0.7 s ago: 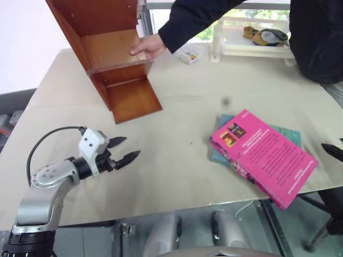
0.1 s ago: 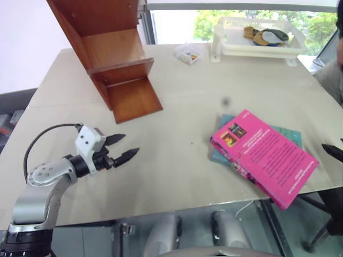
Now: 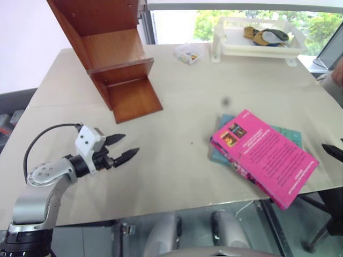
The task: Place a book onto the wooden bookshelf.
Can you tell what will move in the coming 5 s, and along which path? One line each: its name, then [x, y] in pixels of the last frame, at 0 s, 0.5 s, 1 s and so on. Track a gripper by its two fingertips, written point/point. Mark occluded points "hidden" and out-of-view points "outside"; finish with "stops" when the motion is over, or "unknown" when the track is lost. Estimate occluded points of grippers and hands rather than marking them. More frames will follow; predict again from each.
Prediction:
pink book: [264, 158] [254, 155] [243, 150] [224, 144] [209, 140] [203, 138] [204, 138] [207, 139] [207, 139] [208, 137] [221, 106]
teal book: [257, 149] [251, 147] [242, 144] [224, 138] [210, 136] [205, 135] [206, 135] [209, 136] stops
left gripper: [126, 135]/[140, 148] [127, 136]/[137, 153] [128, 138]/[134, 158] [128, 137]/[134, 159] [129, 136]/[136, 157] [140, 140]/[146, 156] [162, 150]/[167, 154] [182, 153]/[185, 148] [190, 152]/[194, 144] [193, 150]/[197, 144] [204, 131]/[207, 128]
right gripper: [340, 139]/[322, 144] [317, 147]/[304, 155] [295, 152]/[286, 161] [269, 151]/[261, 160] [247, 156]/[240, 166] [262, 156]/[257, 170] [298, 150]/[294, 170] [297, 141]/[296, 169] [289, 146]/[296, 179] [289, 146]/[296, 180] [289, 144]/[294, 176]

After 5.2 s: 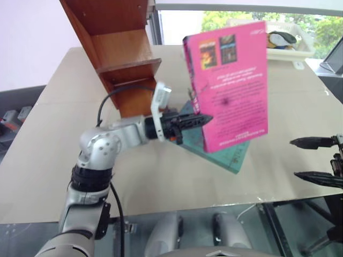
pink book: [229, 87] [239, 60] [233, 41] [199, 36] [159, 42] [132, 38] [113, 44] [105, 46] [119, 51] [120, 53] [129, 54]
teal book: [209, 136] [209, 136] [209, 136] [207, 136] [205, 135] [203, 134] [197, 134] [193, 134] [197, 134] [197, 134] [201, 134]
left gripper: [210, 119]/[213, 117] [217, 69]/[219, 75] [210, 37]/[210, 47] [178, 29]/[177, 41] [139, 37]/[138, 48] [113, 34]/[114, 47] [95, 41]/[97, 53] [80, 38]/[84, 58] [63, 21]/[75, 66] [48, 50]/[67, 102] [13, 133]/[48, 166]
right gripper: [289, 142]/[294, 173] [305, 109]/[309, 133] [313, 90]/[316, 108] [307, 84]/[310, 100] [298, 72]/[299, 85] [282, 63]/[281, 75] [267, 62]/[268, 73] [261, 61]/[262, 71] stops

